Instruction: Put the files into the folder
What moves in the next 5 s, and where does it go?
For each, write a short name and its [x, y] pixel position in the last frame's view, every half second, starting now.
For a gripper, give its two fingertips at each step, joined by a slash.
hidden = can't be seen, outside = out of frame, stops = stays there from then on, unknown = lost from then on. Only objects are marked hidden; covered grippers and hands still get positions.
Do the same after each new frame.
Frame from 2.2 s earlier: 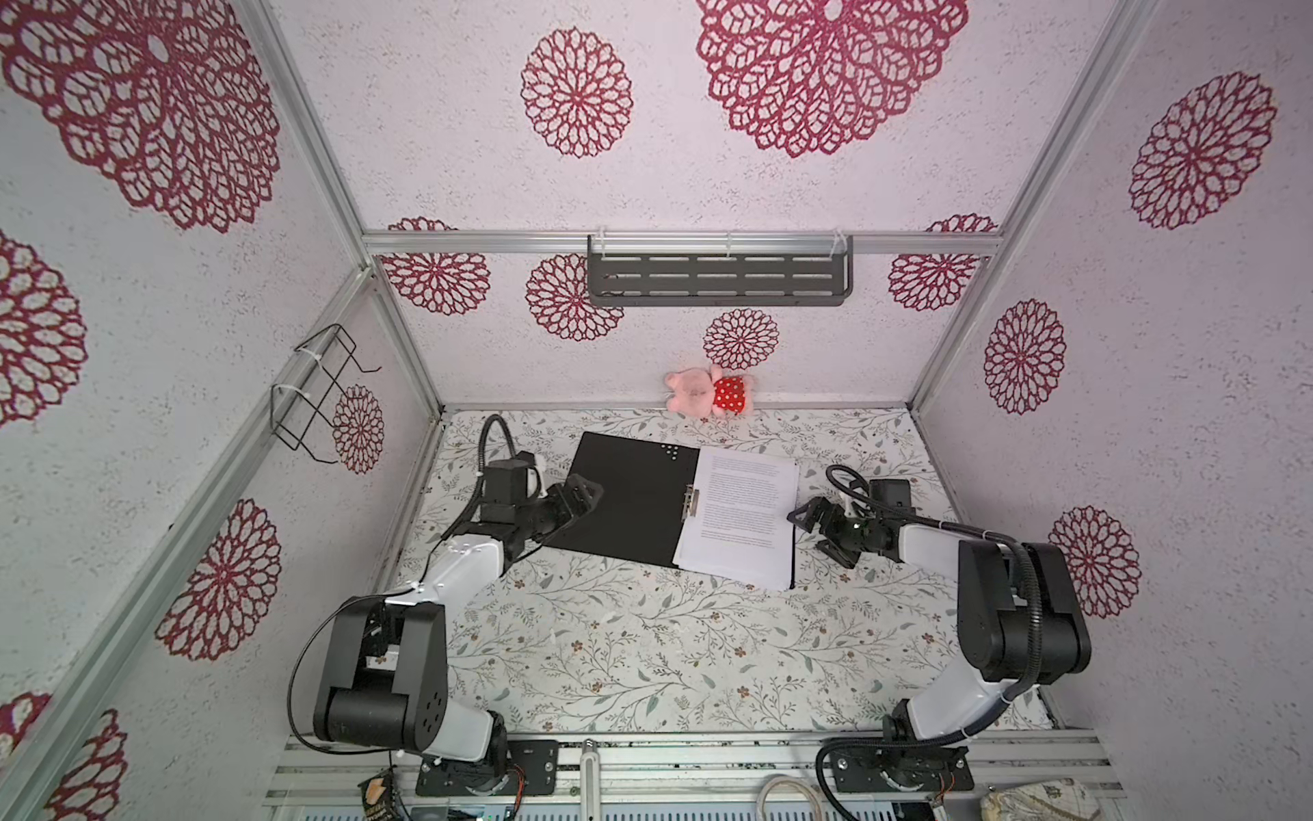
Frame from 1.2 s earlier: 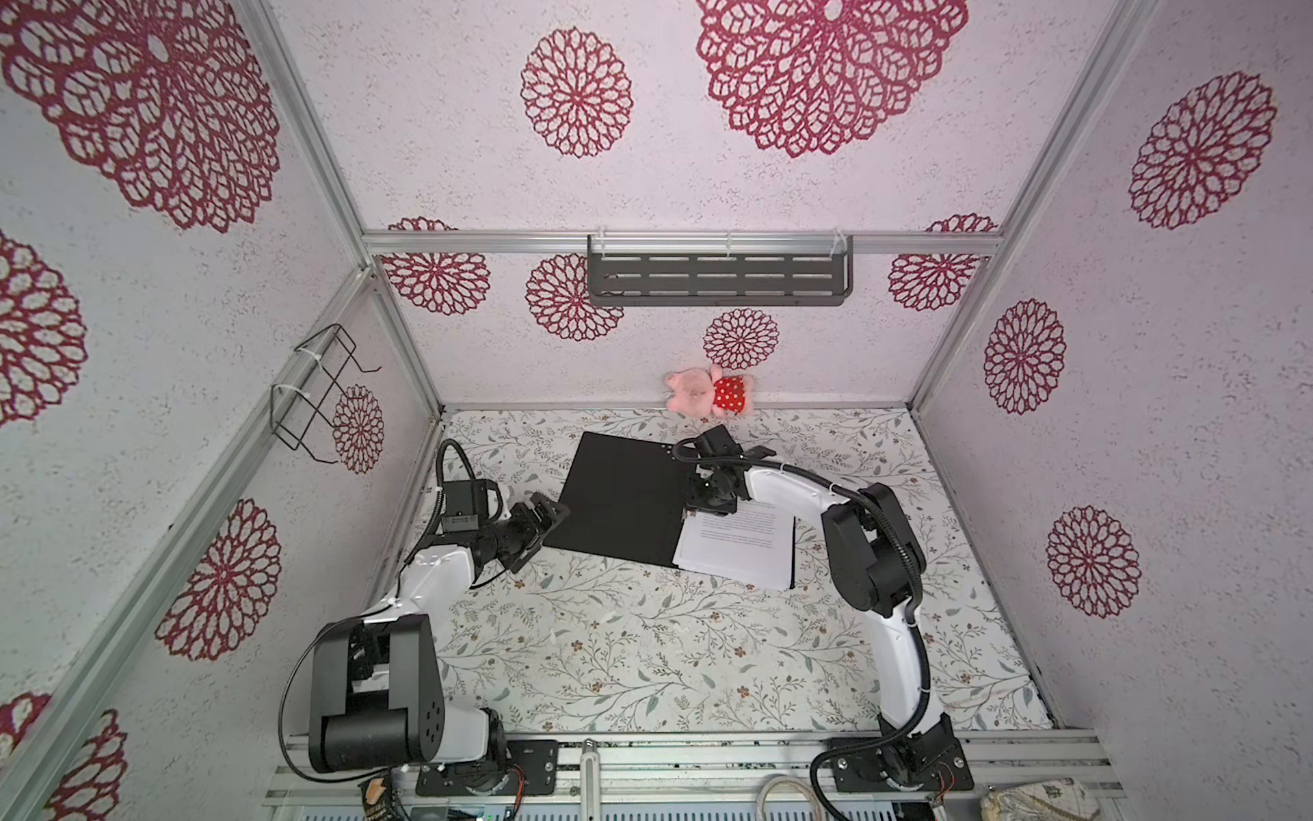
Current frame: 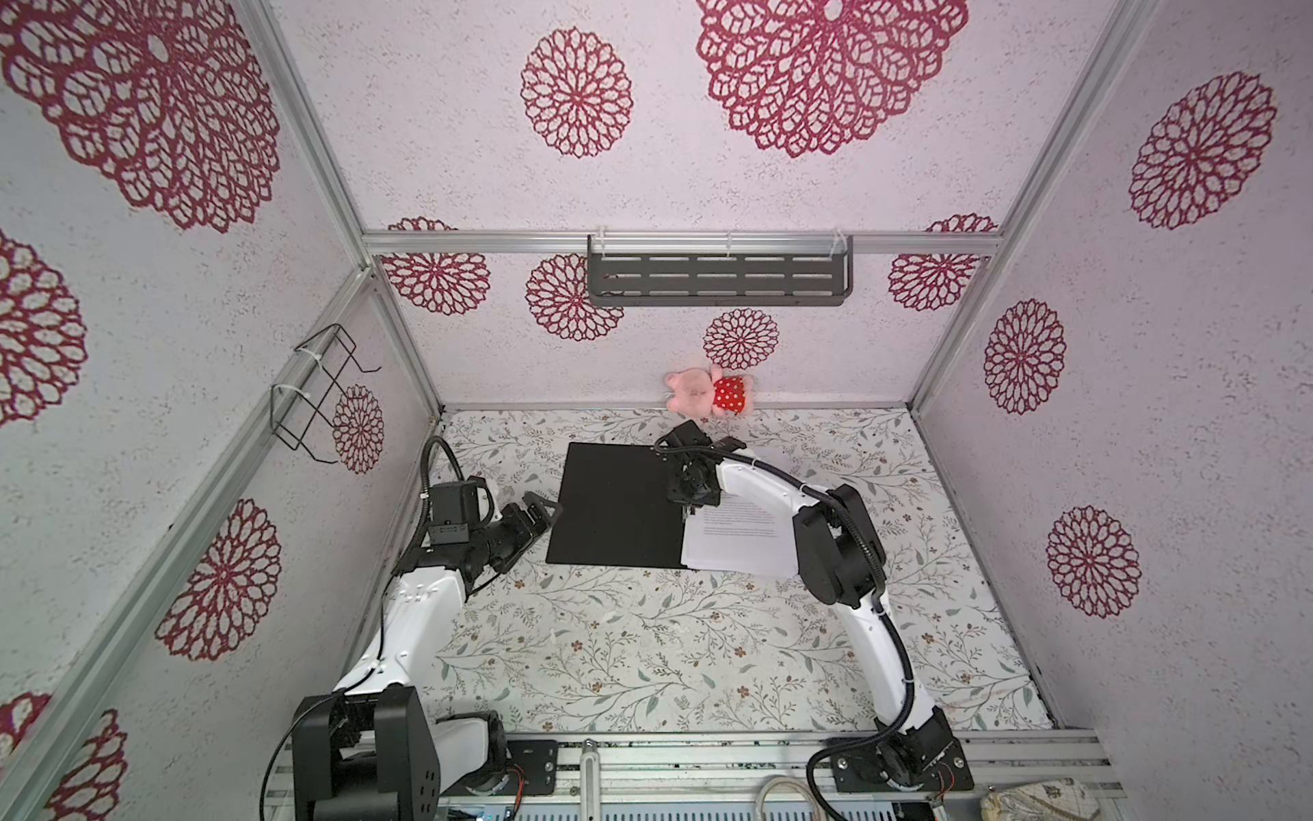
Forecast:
blue folder with black interior: [679, 507] [691, 517] [699, 515] [707, 512] [710, 509] [712, 512] [712, 516] [708, 521] stops
white printed paper sheets: [741, 511] [752, 519] [762, 517] [770, 515] [771, 518] [774, 523] [773, 532] stops
robot's left gripper: [530, 540]/[561, 508] [528, 560]/[558, 526] [544, 565]/[566, 528] [546, 566]/[567, 529] [565, 567]/[584, 531] [579, 541]/[589, 508] [577, 501]/[587, 475] [589, 501]/[606, 482] [594, 515]/[616, 491] [582, 560]/[604, 529] [577, 556]/[598, 524]
robot's right gripper: [684, 496]/[688, 497] [697, 503]/[700, 504] [701, 493]/[703, 494] [711, 496]/[712, 498] [714, 492]/[715, 494] [714, 493]/[715, 494] [719, 506]/[721, 507] [692, 511]/[693, 512] [699, 498]/[718, 507] [712, 508]/[727, 513] [704, 509]/[714, 511]

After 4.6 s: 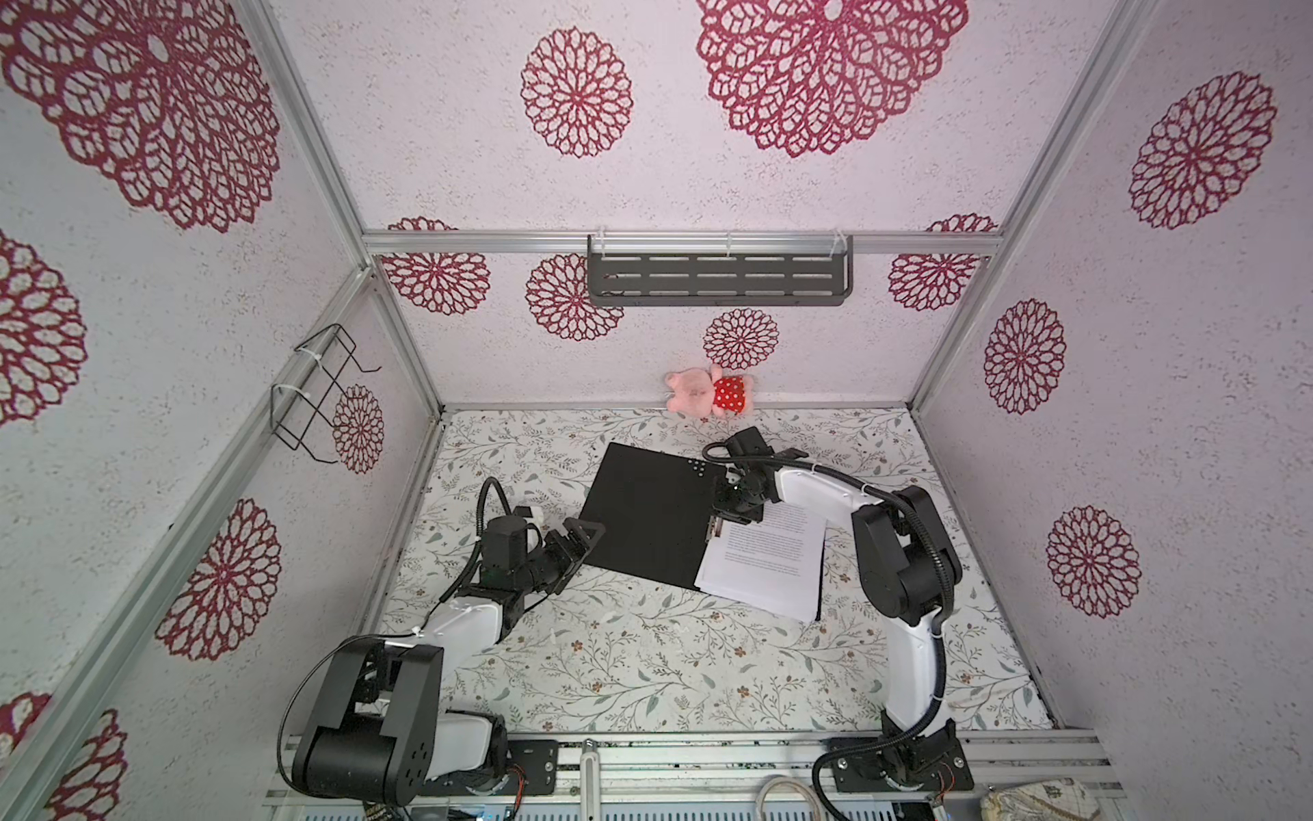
robot's left gripper: [581, 560]/[603, 528] [575, 553]/[596, 522] [573, 552]/[594, 521] [561, 562]/[586, 528] [555, 568]/[582, 534] [537, 581]/[557, 542] [546, 571]/[561, 535] [558, 545]/[567, 513] [571, 529]/[577, 499] [580, 523]/[589, 494] [578, 523]/[595, 495]
robot's right gripper: [708, 510]/[723, 515] [704, 508]/[715, 511] [708, 514]/[719, 516] [709, 514]/[715, 515] [708, 518]/[713, 518] [708, 517]/[711, 518] [706, 499]/[708, 500] [704, 504]/[706, 506] [706, 509]/[709, 510] [705, 515]/[707, 516] [694, 527]/[696, 528]

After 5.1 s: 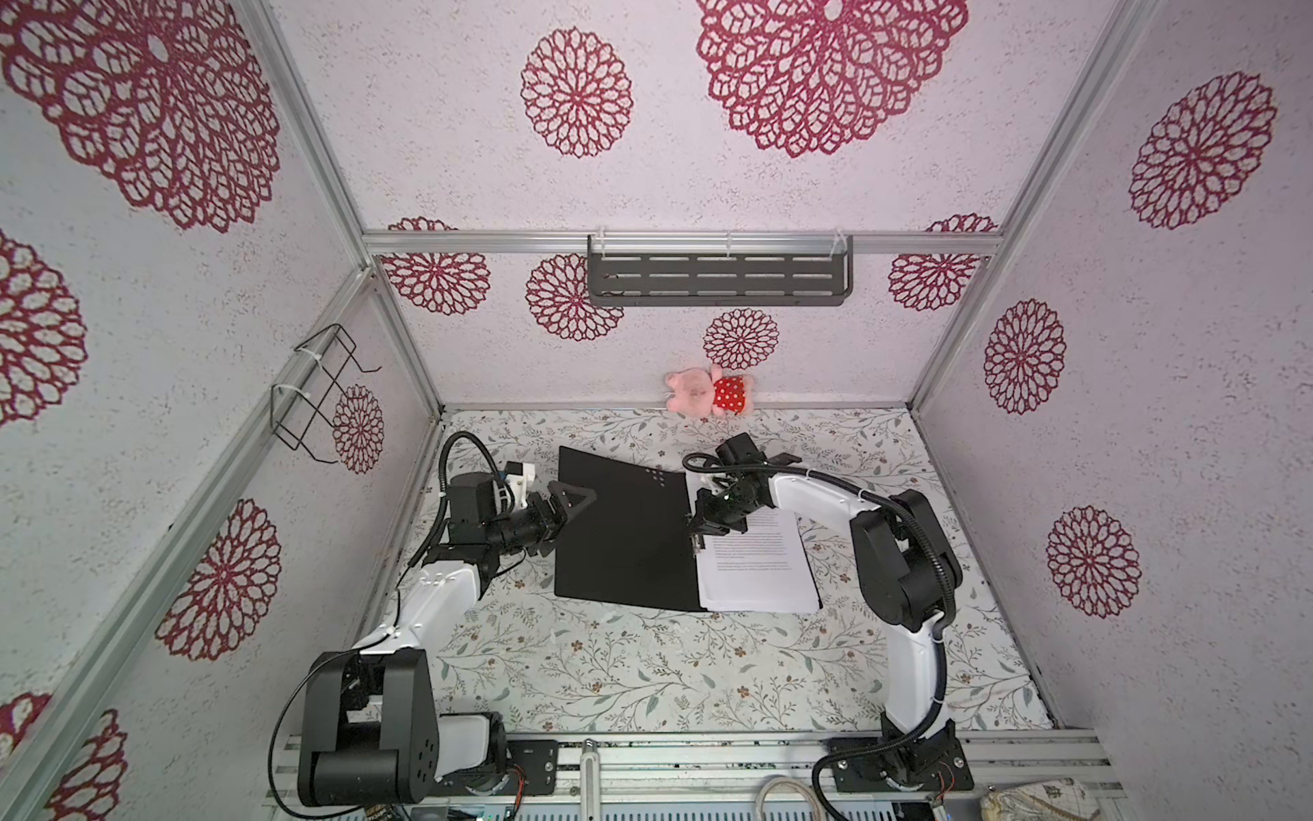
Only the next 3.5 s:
white printed paper sheets: [751, 540] [714, 550] [692, 546] [683, 544] hidden hidden hidden hidden
robot's left gripper: [576, 523]/[595, 495] [572, 517]/[595, 493] [587, 503]/[612, 483] [619, 501]/[648, 482] [692, 518]/[727, 505] [545, 450]/[586, 432] [426, 542]/[474, 512] [448, 520]/[499, 504]
robot's right gripper: [688, 530]/[691, 531] [650, 538]/[652, 539] [619, 528]/[632, 532] [643, 510]/[674, 517] [769, 459]/[815, 478] [846, 499]/[895, 519] [853, 523]/[905, 534] [849, 520]/[902, 528]

